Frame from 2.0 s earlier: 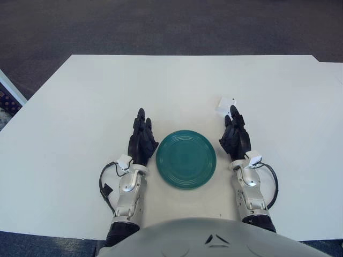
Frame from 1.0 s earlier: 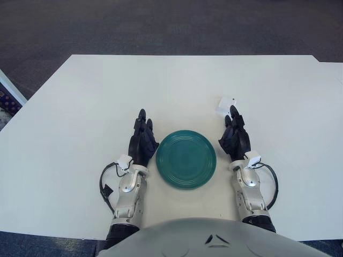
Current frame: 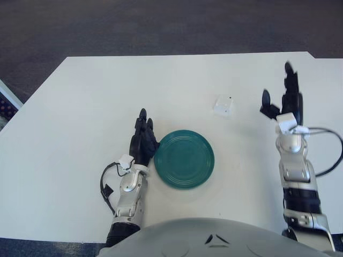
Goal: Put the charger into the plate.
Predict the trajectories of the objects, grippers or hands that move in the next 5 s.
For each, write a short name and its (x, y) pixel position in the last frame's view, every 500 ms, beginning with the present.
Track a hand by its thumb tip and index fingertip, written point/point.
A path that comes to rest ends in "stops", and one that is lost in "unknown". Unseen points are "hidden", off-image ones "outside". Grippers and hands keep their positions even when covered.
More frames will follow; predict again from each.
white charger: (226, 107) (226, 107) (226, 107) (226, 107) (226, 107) (226, 107) (226, 106) (227, 105) (230, 105) (234, 105) (234, 104)
hand on the right: (265, 90)/(287, 62) (230, 83)/(244, 55) (209, 91)/(215, 65) (206, 101)/(210, 77) (210, 105)/(214, 82) (214, 108)/(218, 87) (217, 111)/(221, 91) (219, 114)/(223, 94) (223, 114)/(227, 94) (227, 115)/(230, 94) (227, 114)/(231, 94)

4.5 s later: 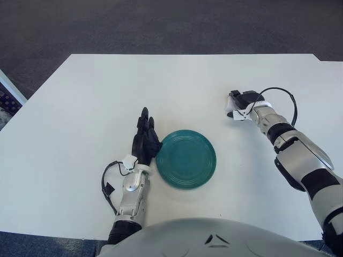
white charger: (234, 105) (234, 104) (235, 104) (234, 104) (232, 103) (223, 97) (213, 90) (199, 101) (189, 121) (185, 137) (184, 149)
hand on the left: (152, 128)/(145, 108) (151, 126)/(144, 106) (150, 124)/(142, 104) (149, 122)/(141, 102) (148, 121)/(141, 100) (148, 121)/(142, 101) (148, 122)/(144, 101) (149, 123)/(144, 102) (149, 123)/(145, 103) (150, 125)/(147, 104) (153, 128)/(150, 107)
hand on the right: (227, 115)/(230, 94) (227, 114)/(231, 94) (228, 114)/(231, 93) (227, 114)/(231, 93) (225, 114)/(230, 93) (217, 109)/(218, 86) (206, 104)/(205, 78) (195, 117)/(187, 90) (189, 137)/(176, 111) (188, 152)/(170, 126) (191, 164)/(168, 139)

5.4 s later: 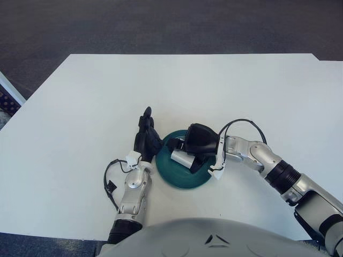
white charger: (184, 155) (183, 157) (188, 162) stops
hand on the left: (152, 128)/(149, 107) (153, 128)/(151, 107) (150, 123)/(147, 104) (146, 120)/(142, 101) (138, 116)/(133, 98) (135, 116)/(130, 98) (126, 121)/(132, 100) (145, 125)/(142, 103) stops
hand on the right: (192, 171)/(168, 145) (191, 174)/(166, 147) (197, 178)/(167, 153) (200, 183)/(168, 156) (200, 187)/(167, 158) (197, 182)/(164, 151) (193, 144)/(166, 109) (207, 96)/(193, 69) (219, 111)/(216, 88) (225, 115)/(225, 95) (226, 114)/(224, 94)

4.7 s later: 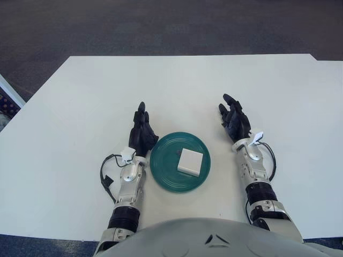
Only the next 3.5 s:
hand on the left: (147, 124)/(143, 102) (145, 125)/(141, 103) (144, 126)/(140, 104) (141, 126)/(137, 105) (138, 125)/(133, 105) (136, 123)/(130, 104) (136, 123)/(132, 104) (136, 124)/(133, 104)
hand on the right: (226, 115)/(224, 95) (226, 113)/(224, 93) (225, 111)/(224, 92) (225, 110)/(225, 91) (225, 110)/(227, 91) (225, 110)/(228, 92) (224, 117)/(227, 97) (226, 128)/(227, 106)

